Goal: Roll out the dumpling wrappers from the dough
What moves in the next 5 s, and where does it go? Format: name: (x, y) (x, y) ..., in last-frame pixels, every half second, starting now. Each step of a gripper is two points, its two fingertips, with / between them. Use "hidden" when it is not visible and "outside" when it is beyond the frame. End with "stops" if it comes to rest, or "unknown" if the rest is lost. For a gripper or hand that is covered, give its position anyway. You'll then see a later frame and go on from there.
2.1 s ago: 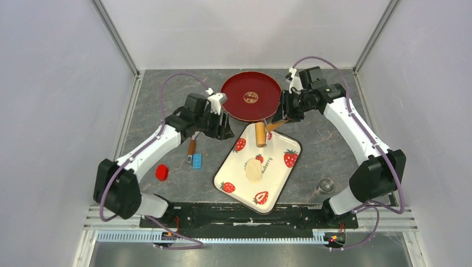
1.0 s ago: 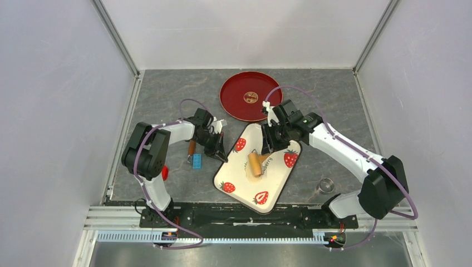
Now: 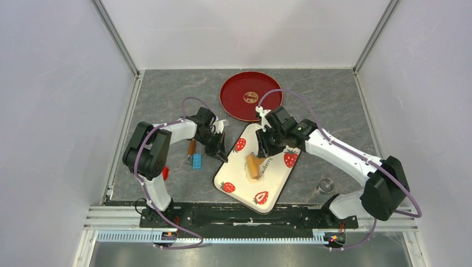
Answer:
wooden dough roller: (258, 163) (247, 167) (248, 167) (251, 157) (259, 167) (258, 169) (249, 167) (243, 158) (249, 154) (257, 164) (266, 164)
robot's right gripper: (260, 158)/(265, 156) (252, 162)/(257, 160) (248, 161)/(253, 158) (252, 149)/(257, 147) (262, 161)/(267, 159) (263, 165)/(268, 163) (253, 169)/(257, 167) (247, 155)/(252, 153) (258, 156)/(263, 154) (262, 162)/(267, 160) (267, 162)/(272, 160)

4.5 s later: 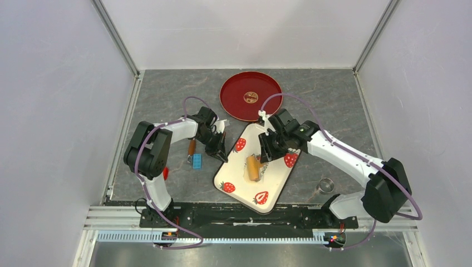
wooden dough roller: (258, 164) (267, 164) (276, 163) (285, 124) (306, 105) (304, 113) (300, 115) stops
metal ring cutter: (325, 186) (325, 186) (325, 186) (325, 186) (325, 186) (325, 186) (325, 186) (325, 186) (325, 186) (324, 181) (302, 163)
robot's left gripper: (227, 161)/(227, 161) (227, 161)/(227, 161) (227, 161)/(227, 161) (218, 136)/(228, 137) (201, 118)/(212, 114) (193, 111)/(202, 104) (190, 114)/(197, 105) (195, 119)/(203, 110) (204, 126)/(212, 118) stops
robot's right gripper: (263, 162)/(268, 160) (268, 161)/(273, 160) (276, 157)/(282, 156) (289, 120)/(294, 121) (314, 100)/(318, 102) (312, 109)/(325, 116) (318, 117)/(336, 125) (315, 158)/(326, 162) (313, 178)/(321, 180) (317, 186)/(318, 186) (300, 158)/(300, 158)

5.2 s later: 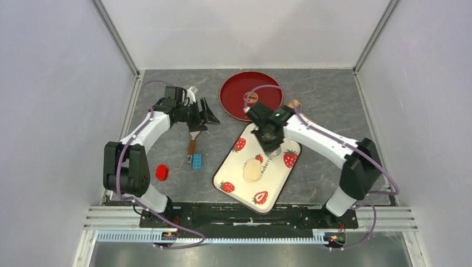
metal ring cutter: (273, 150) (261, 159) (255, 166) (255, 169) (255, 170) stops
robot's left gripper: (208, 128)/(219, 122) (206, 131)/(218, 125) (205, 131)/(217, 125) (205, 132)/(217, 127) (204, 133)/(216, 128) (204, 133)/(216, 127) (209, 137)/(219, 132) (239, 152)/(244, 151) (242, 166)/(247, 165) (244, 170)/(247, 169) (247, 170)/(247, 170)
robot's right gripper: (268, 153)/(268, 153) (251, 167)/(251, 167) (252, 169)/(253, 169) (253, 171)/(253, 170) (252, 175)/(252, 174) (243, 176)/(251, 166) (251, 154)/(260, 149) (265, 168)/(271, 167) (261, 170)/(266, 170) (260, 170)/(263, 170) (260, 171)/(260, 171)

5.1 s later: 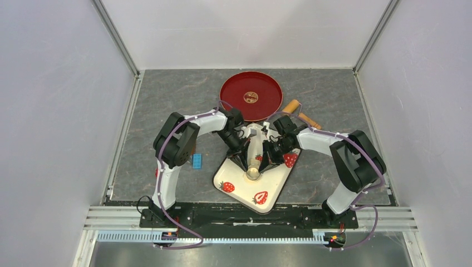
robot's right gripper: (260, 171)/(260, 171) (259, 172)/(259, 172) (259, 172)/(259, 172) (259, 173)/(259, 173) (258, 173)/(258, 173) (258, 173)/(258, 173) (258, 172)/(259, 172) (259, 172)/(259, 172) (258, 170)/(258, 170) (258, 166)/(259, 165) (258, 161)/(264, 159)

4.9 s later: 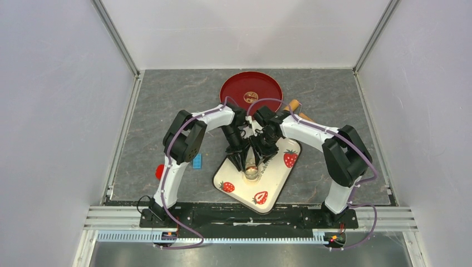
robot's left gripper: (241, 170)/(243, 170) (232, 154)/(241, 155) (204, 139)/(216, 136) (208, 142)/(219, 139) (212, 146)/(223, 142) (238, 154)/(246, 153) (243, 166)/(246, 166) (244, 169)/(247, 169) stops
robot's right gripper: (258, 164)/(263, 161) (257, 154)/(265, 152) (256, 161)/(261, 160) (257, 168)/(259, 167) (257, 172)/(258, 172) (255, 168)/(261, 166) (259, 172)/(262, 172) (259, 173)/(261, 173) stops

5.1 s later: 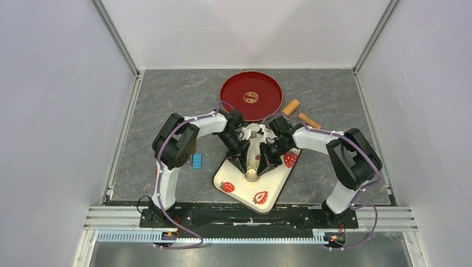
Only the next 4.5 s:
metal ring cutter: (251, 175) (251, 175) (252, 173) (252, 173) (252, 173) (249, 170) (253, 159) stops
strawberry-print tray: (257, 167) (257, 167) (257, 167) (257, 167) (257, 167) (258, 167) (266, 159) stops
flat pale dough: (253, 170) (253, 170) (253, 170) (253, 170) (253, 170) (250, 169) (255, 158) stops
robot's left gripper: (245, 173)/(245, 173) (244, 172)/(245, 172) (242, 162)/(247, 162) (227, 153)/(233, 153) (218, 168)/(224, 167) (226, 152)/(231, 152) (226, 143)/(233, 143) (218, 154)/(225, 152) (224, 160)/(227, 159) (225, 159)/(227, 159)
robot's right gripper: (260, 176)/(260, 176) (259, 173)/(260, 173) (258, 165)/(263, 165) (259, 147)/(271, 147) (278, 140)/(293, 136) (296, 151)/(299, 150) (304, 164)/(316, 164) (278, 141)/(288, 140) (270, 150)/(275, 150) (264, 154)/(267, 154)

